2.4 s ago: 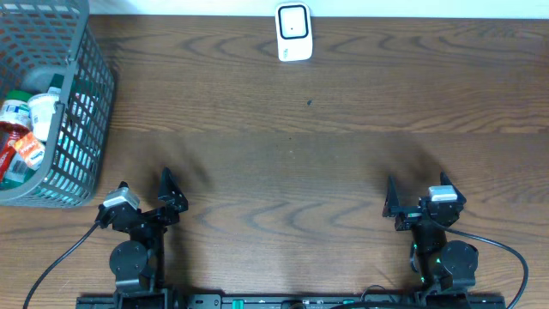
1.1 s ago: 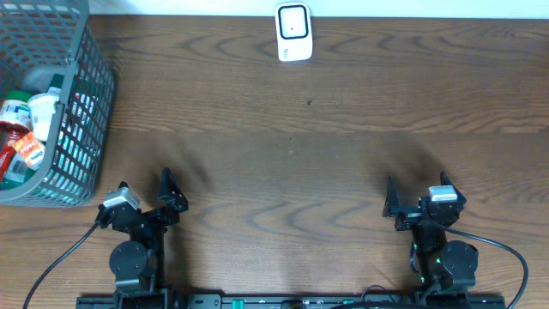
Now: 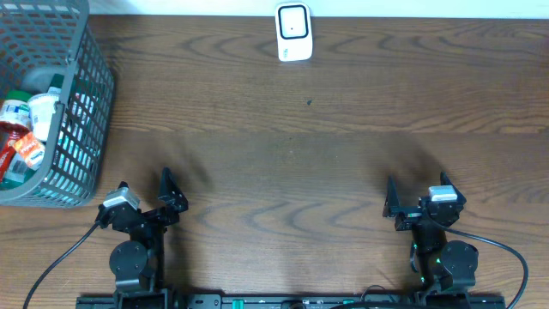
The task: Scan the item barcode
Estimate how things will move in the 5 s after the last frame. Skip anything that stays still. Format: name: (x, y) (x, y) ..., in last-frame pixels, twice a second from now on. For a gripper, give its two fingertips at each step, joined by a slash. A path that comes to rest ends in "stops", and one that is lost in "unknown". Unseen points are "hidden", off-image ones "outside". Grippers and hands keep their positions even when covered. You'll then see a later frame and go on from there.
robot's left gripper: (126, 174)/(168, 165) (126, 174)/(168, 165) (126, 174)/(168, 165) (126, 174)/(168, 165) (126, 174)/(168, 165) (126, 174)/(168, 165) (124, 173)/(166, 164) (100, 166)/(149, 152) (72, 121)/(133, 102) (37, 102)/(95, 74) outside/(4, 49)

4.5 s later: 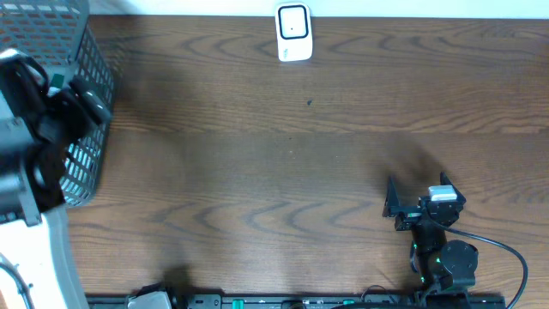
white tub with blue label: hidden (44, 116) (44, 116) (44, 116) (44, 116) (44, 116) (44, 116) (33, 107) (9, 88) hidden hidden
robot's left gripper: (33, 100)/(90, 72) outside/(0, 50) outside outside outside/(39, 63) (20, 104)/(57, 84) (33, 108)/(62, 92) (15, 88)/(43, 75) outside outside/(7, 15) (13, 75)/(51, 43)

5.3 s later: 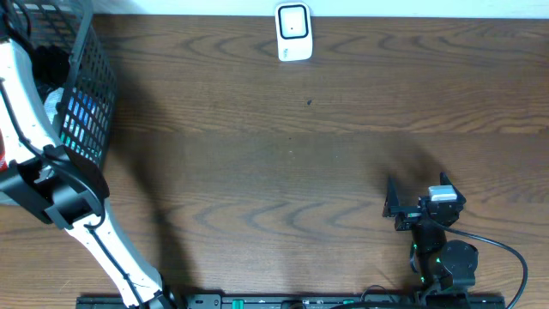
white tub with blue label: hidden hidden hidden hidden (216, 118) (280, 158) (305, 185) (302, 185) (294, 183) (278, 181) (273, 181)
robot's left gripper: (37, 90)/(68, 59) (60, 103)/(86, 74) (70, 102)/(87, 82) outside (99, 59)/(135, 41) (277, 137)/(306, 140) (309, 174)/(336, 182) (305, 172)/(337, 181) (289, 159)/(326, 170) (274, 161)/(310, 174) (272, 163)/(303, 174)

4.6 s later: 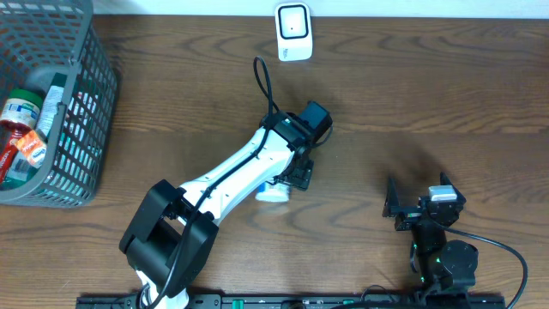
robot's left gripper: (272, 161)/(308, 173) (271, 164)/(301, 175) (269, 162)/(302, 174) (272, 157)/(308, 169) (274, 159)/(310, 170) (274, 159)/(310, 171) outside outside outside/(23, 90) (14, 148)/(42, 125) (3, 112)/(14, 101)

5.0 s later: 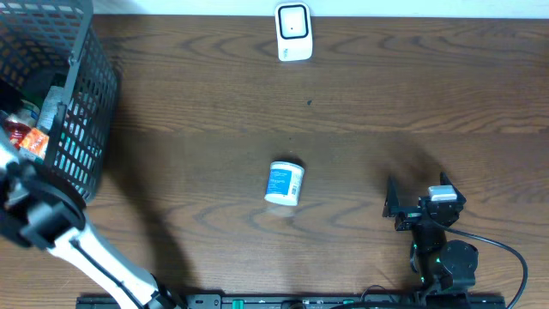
small orange box: (33, 145) hidden hidden (35, 145) (35, 144) (36, 124) (33, 21) hidden hidden hidden hidden
robot's left gripper: (11, 120)/(22, 109) (158, 33)/(178, 30) (74, 44)/(123, 26) outside/(16, 80) (28, 138)/(49, 115) (13, 107)/(18, 101) (75, 26)/(85, 20) (249, 100)/(258, 100) (314, 152)/(322, 155) (331, 173)/(338, 176) (335, 189)/(343, 192)

